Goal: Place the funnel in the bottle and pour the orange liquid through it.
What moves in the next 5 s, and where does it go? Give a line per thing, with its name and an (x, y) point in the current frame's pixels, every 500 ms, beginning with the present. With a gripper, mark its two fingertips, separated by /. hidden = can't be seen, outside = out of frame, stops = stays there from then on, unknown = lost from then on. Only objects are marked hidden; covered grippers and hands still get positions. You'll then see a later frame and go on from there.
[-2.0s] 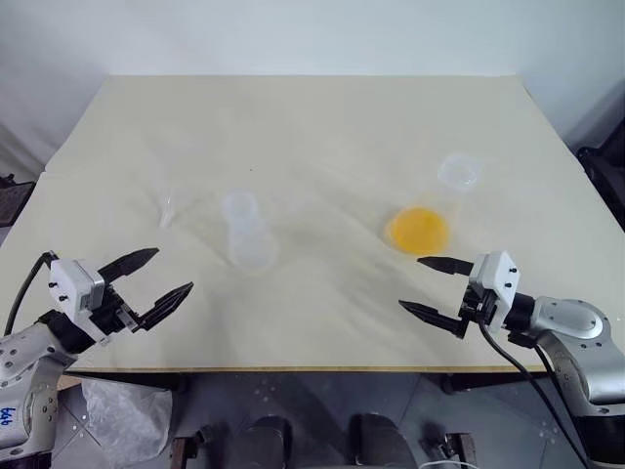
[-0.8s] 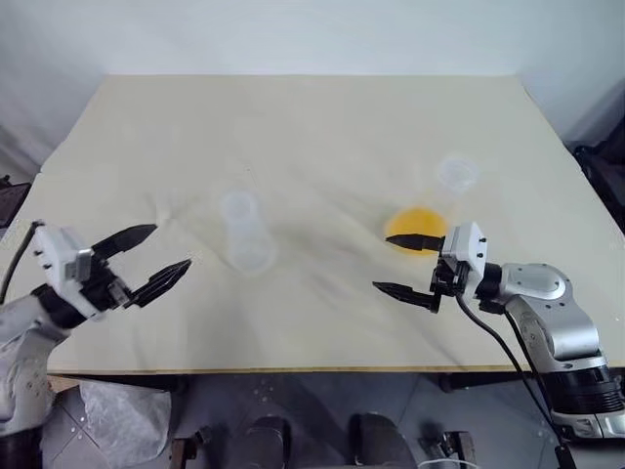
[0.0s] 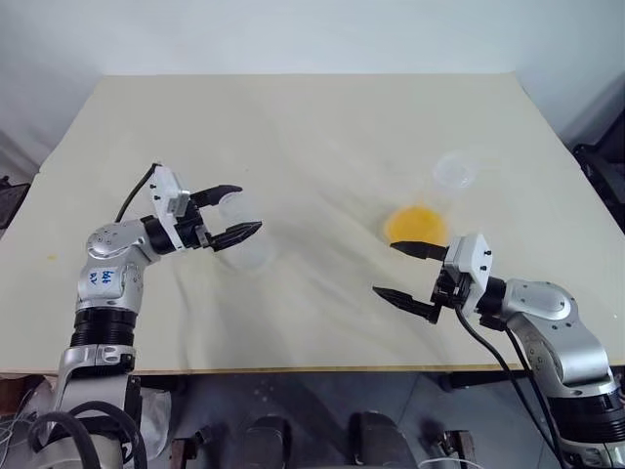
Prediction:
frosted plastic conical flask: (248, 235) (249, 228) (311, 237) (351, 247) stops
left gripper: (243, 189)/(263, 223) (250, 192)/(265, 213) (323, 202)/(332, 227) (369, 211)/(375, 245) (356, 208)/(364, 256) (289, 208)/(304, 247) (203, 208)/(230, 238) (117, 207)/(156, 229) (128, 203)/(167, 217) (143, 206)/(179, 225) (151, 200)/(186, 224)
right gripper: (390, 245)/(372, 288) (396, 242)/(377, 284) (414, 248)/(393, 289) (428, 253)/(405, 294) (434, 248)/(409, 288) (432, 237)/(410, 281) (411, 236)/(394, 286) (390, 235)/(378, 290) (383, 241)/(374, 298) (394, 236)/(382, 291) (397, 234)/(384, 286)

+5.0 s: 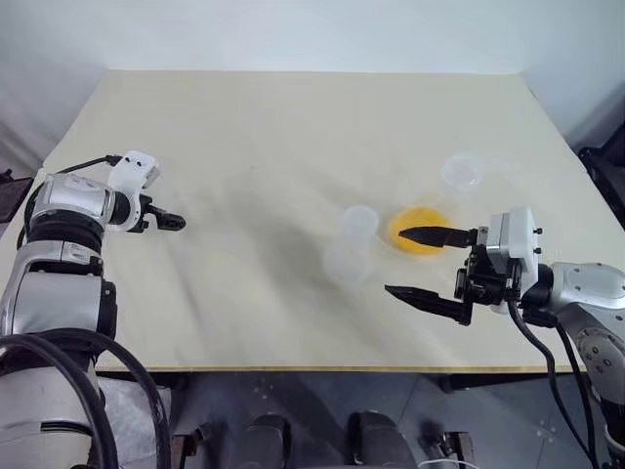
clear funnel: (169, 203) (169, 203) (169, 203) (184, 183) (256, 121) (334, 131) (377, 179) (386, 183) (388, 187) (392, 189) (393, 191)
left gripper: (151, 200)/(186, 224) (160, 197)/(191, 219) (172, 209)/(184, 215) (185, 196)/(192, 199) (255, 139)/(266, 146) (334, 153)/(346, 164) (369, 195)/(378, 207) (378, 195)/(386, 206) (381, 199)/(388, 212) (383, 199)/(389, 214) (388, 194)/(391, 218)
right gripper: (397, 234)/(384, 286) (394, 234)/(382, 287) (395, 234)/(382, 287) (403, 231)/(388, 284) (429, 227)/(408, 278) (435, 234)/(409, 283) (430, 231)/(403, 278) (426, 228)/(396, 272) (426, 232)/(397, 276) stops

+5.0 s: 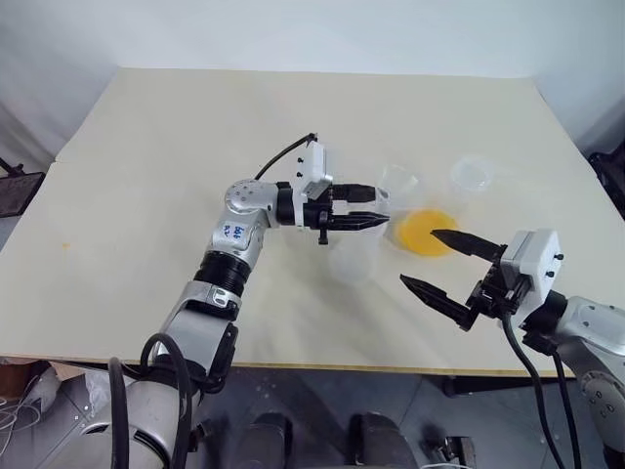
frosted plastic conical flask: (355, 247) (354, 247) (350, 246) (350, 247) (350, 247) (350, 247) (350, 247) (350, 247) (350, 247) (346, 247) (341, 247)
clear funnel: (393, 191) (366, 206) (356, 205) (358, 211) (363, 214) (360, 213) (358, 213) stops
large clear bottle: (442, 206) (442, 206) (442, 206) (442, 206) (442, 206) (442, 206) (442, 206) (442, 205) (440, 200) (435, 182) (435, 164)
left gripper: (388, 194)/(391, 218) (376, 179)/(382, 226) (352, 169)/(356, 216) (323, 184)/(325, 231) (288, 193)/(293, 239) (276, 198)/(281, 245) (277, 196)/(280, 247) (277, 196)/(280, 248) (280, 196)/(283, 247) (290, 187)/(295, 236) (296, 181)/(300, 230)
right gripper: (430, 233)/(399, 276) (432, 230)/(402, 274) (442, 224)/(411, 269) (452, 218)/(422, 263) (496, 232)/(457, 268) (509, 204)/(463, 230) (492, 181)/(451, 197) (473, 171)/(438, 183) (457, 160)/(425, 172) (438, 140)/(407, 167) (416, 126)/(395, 170)

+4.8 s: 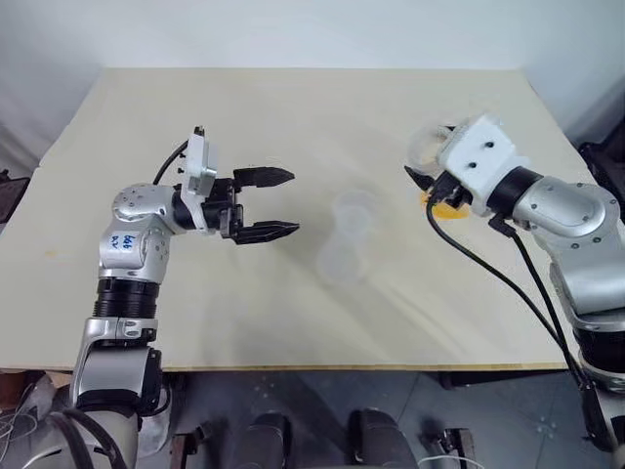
large clear bottle: (438, 171) (429, 152) (424, 139) (422, 135) (421, 135) (421, 135) (427, 130) (425, 129) (423, 129) (424, 125) (424, 123)
left gripper: (295, 177)/(300, 226) (298, 187)/(301, 235) (297, 191)/(300, 238) (298, 197)/(301, 242) (299, 197)/(302, 242) (301, 196)/(304, 241) (300, 196)/(304, 241) (301, 193)/(305, 239) (296, 196)/(299, 242) (292, 199)/(295, 245) (289, 199)/(293, 246)
right gripper: (434, 128)/(404, 167) (390, 123)/(380, 174) (376, 124)/(372, 174) (368, 130)/(367, 178) (364, 137)/(365, 181) (360, 143)/(363, 185) (366, 138)/(369, 180) stops

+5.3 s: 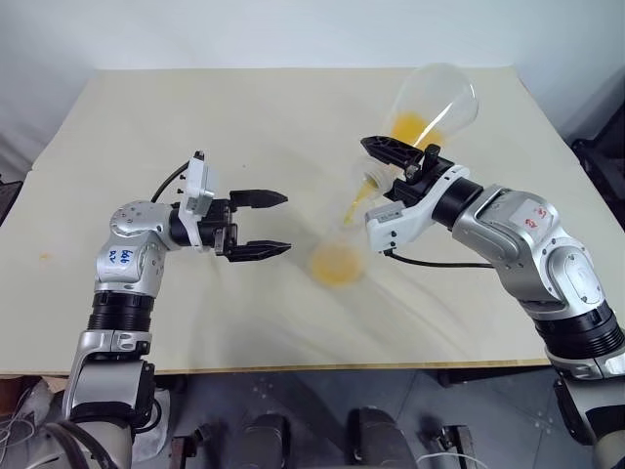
large clear bottle: (423, 123) (423, 123) (422, 123) (420, 123) (418, 122) (416, 122) (417, 119) (417, 119) (417, 118) (416, 115) (417, 112)

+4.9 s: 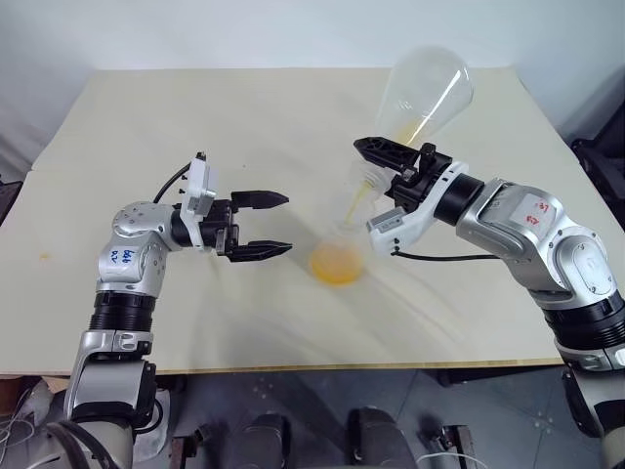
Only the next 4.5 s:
large clear bottle: (417, 112) (418, 108) (416, 107) (414, 107) (421, 117) (443, 140) (468, 183) (478, 204) stops
left gripper: (289, 199)/(293, 246) (289, 199)/(293, 246) (289, 199)/(293, 246) (289, 199)/(293, 246) (289, 199)/(293, 246) (291, 197)/(294, 244) (292, 194)/(296, 240) (286, 192)/(294, 235) (277, 193)/(287, 234) (254, 198)/(267, 236)
right gripper: (353, 143)/(365, 180) (353, 141)/(366, 177) (352, 141)/(365, 176) (351, 142)/(364, 177) (363, 131)/(371, 172) (413, 123)/(405, 158) (474, 148)/(449, 162) (508, 157)/(469, 165) (529, 166)/(477, 179) (559, 188)/(509, 207)

